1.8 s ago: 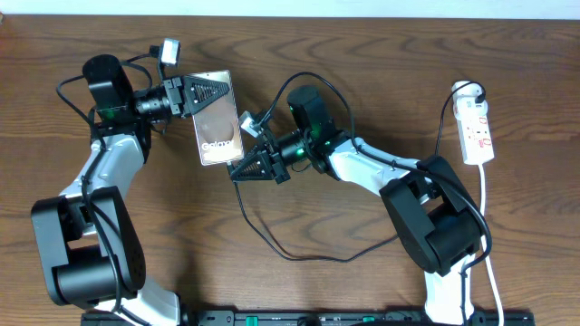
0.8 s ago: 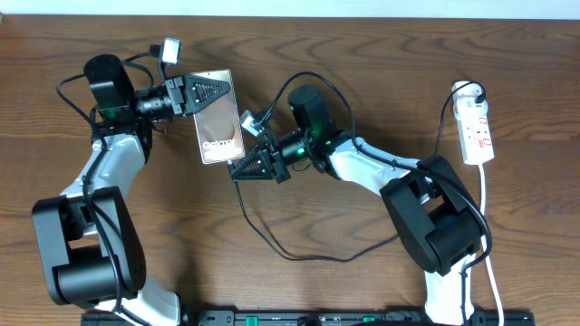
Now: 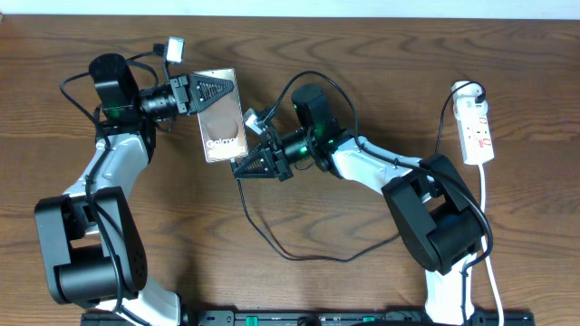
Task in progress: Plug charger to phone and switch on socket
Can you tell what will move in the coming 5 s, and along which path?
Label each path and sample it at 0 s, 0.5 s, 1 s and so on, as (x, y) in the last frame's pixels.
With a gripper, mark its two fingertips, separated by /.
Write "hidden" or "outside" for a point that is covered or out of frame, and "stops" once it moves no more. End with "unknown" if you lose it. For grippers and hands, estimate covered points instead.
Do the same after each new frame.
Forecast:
Galaxy smartphone: (221, 115) (223, 116) (219, 110) (215, 103) (212, 99) (215, 99) (218, 100) stops
robot's left gripper: (232, 85)/(232, 85) (233, 86)/(234, 86) (224, 85)/(224, 85) (222, 80)/(222, 80) (217, 66)/(217, 66) (221, 67)/(221, 67) (224, 67)/(224, 67) (224, 69)/(224, 68) stops
robot's right gripper: (235, 175)/(235, 175) (238, 174)/(238, 174) (246, 167)/(246, 167) (243, 170)/(243, 170) (239, 167)/(239, 167) (236, 161)/(236, 161) stops

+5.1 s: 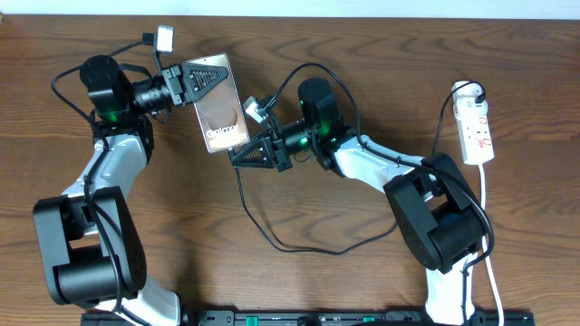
Galaxy smartphone: (218, 103) (216, 102) (214, 100) (212, 99) (208, 99) (201, 101) (194, 104) (193, 119) (193, 143) (188, 162) (188, 173)
black charger cable: (376, 239) (376, 239) (375, 237) (374, 236) (372, 235) (370, 232) (368, 230) (368, 232) (367, 240) (366, 246) (366, 251)
robot's left gripper: (225, 72)/(226, 72) (224, 71)/(224, 71) (223, 69)/(223, 69) (221, 68)/(222, 68) (221, 68)/(222, 68) (226, 75)/(226, 75) (205, 73)/(205, 73) (190, 82)/(190, 82) (191, 120)/(191, 119) (180, 145)/(181, 144) (179, 158)/(180, 157)
robot's right gripper: (234, 162)/(234, 162) (232, 160)/(232, 160) (231, 157)/(231, 157) (229, 155)/(229, 155) (229, 155)/(229, 155) (228, 149)/(228, 141) (229, 156)/(228, 140) (245, 137)/(246, 127) stops

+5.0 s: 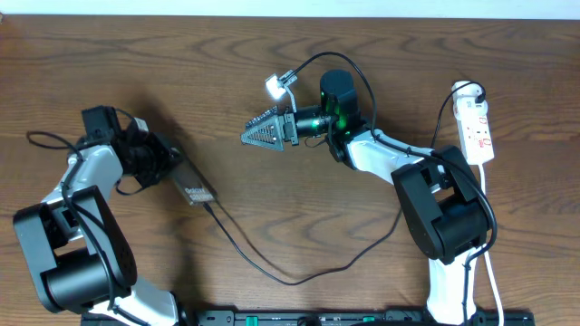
Galaxy smartphone: (188, 173) (189, 180) (190, 185) (194, 187) (201, 186) (206, 184) (210, 181) stops
black charger cable: (366, 251) (368, 253) (370, 256) (373, 258) (376, 262) stops
robot's left gripper: (179, 158)/(180, 157) (182, 167)/(183, 166) (182, 168)/(183, 167) (182, 172)/(186, 168) (183, 175)/(189, 167) (183, 175)/(190, 167) (174, 176)/(195, 154) (156, 156)/(183, 137) (157, 151)/(184, 134) stops
robot's right gripper: (243, 138)/(246, 129) (243, 138)/(246, 129) (242, 138)/(246, 129) (241, 140)/(244, 131) (241, 140)/(244, 131) (241, 140)/(244, 131) (241, 141)/(244, 131) (245, 141)/(262, 145) (298, 132)/(333, 136) (429, 117)/(468, 135) (468, 115)/(494, 135)

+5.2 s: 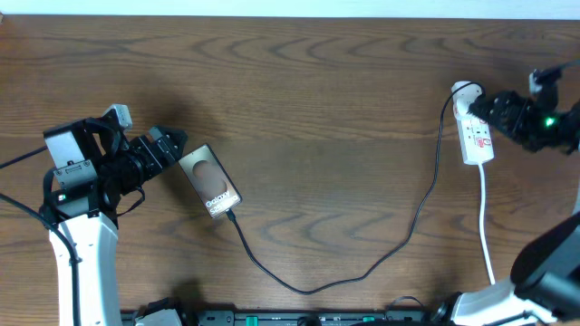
robot's right gripper: (471, 107)/(497, 126) (499, 77)/(532, 93) (478, 105)/(504, 120) (476, 108)/(502, 121) (462, 100)/(490, 110) (457, 104)/(485, 114) (456, 105)/(483, 115) (454, 105)/(482, 114) (456, 107)/(485, 116) (455, 109)/(484, 120) (454, 110)/(483, 121)

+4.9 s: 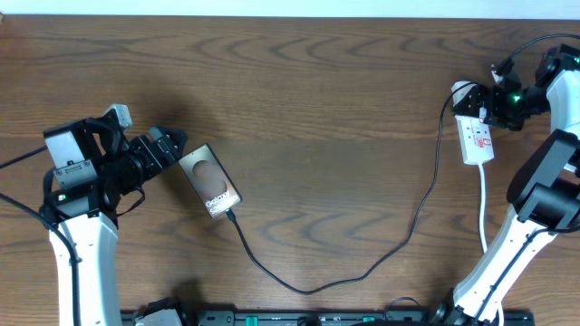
robot's right gripper: (454, 110)/(483, 121) (453, 108)/(481, 119) (451, 107)/(481, 115) (451, 108)/(481, 116) (451, 111)/(483, 122) (451, 110)/(483, 121) (451, 110)/(482, 121) (450, 108)/(480, 120) (452, 106)/(480, 120) (470, 104)/(503, 124) (501, 86)/(546, 108)

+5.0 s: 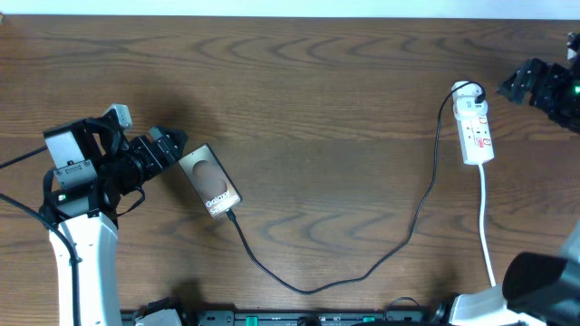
robot's left gripper: (157, 151)/(184, 134) (157, 151)/(184, 134) (157, 151)/(184, 134) (157, 151)/(184, 134) (152, 151)/(182, 135) (161, 163)/(200, 156) (164, 169)/(206, 169) (158, 181)/(201, 184) (155, 177)/(199, 181) (158, 171)/(200, 176) (169, 179)/(208, 182)

